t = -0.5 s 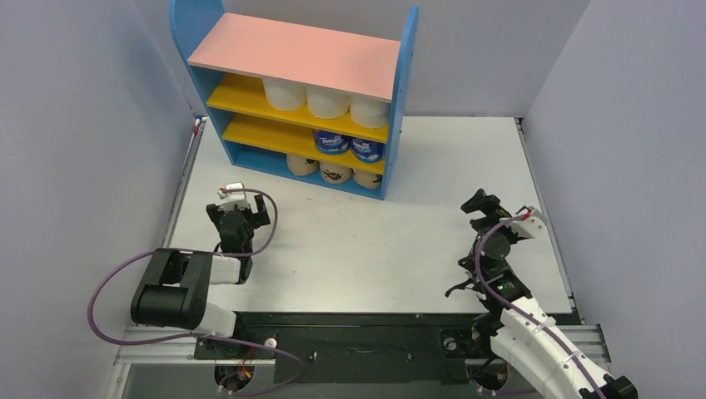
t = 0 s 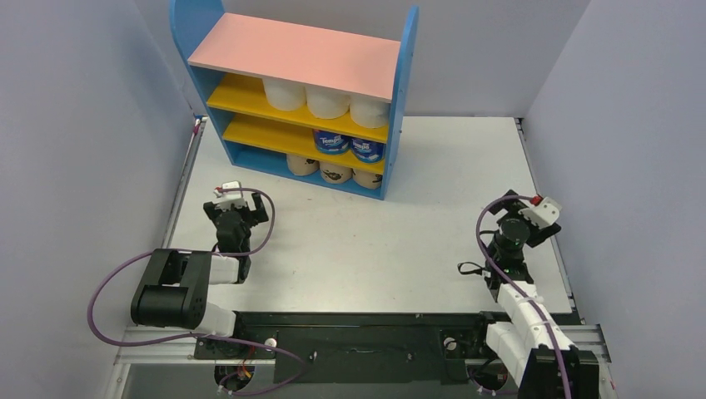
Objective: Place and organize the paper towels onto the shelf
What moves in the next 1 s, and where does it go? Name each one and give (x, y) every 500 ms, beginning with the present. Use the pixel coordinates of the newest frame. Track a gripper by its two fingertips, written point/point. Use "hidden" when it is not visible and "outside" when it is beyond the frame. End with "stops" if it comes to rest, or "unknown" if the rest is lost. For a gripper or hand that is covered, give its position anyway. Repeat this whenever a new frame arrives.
robot's right gripper: (511, 197)/(536, 216) (479, 204)/(506, 215) (475, 192)/(503, 202)

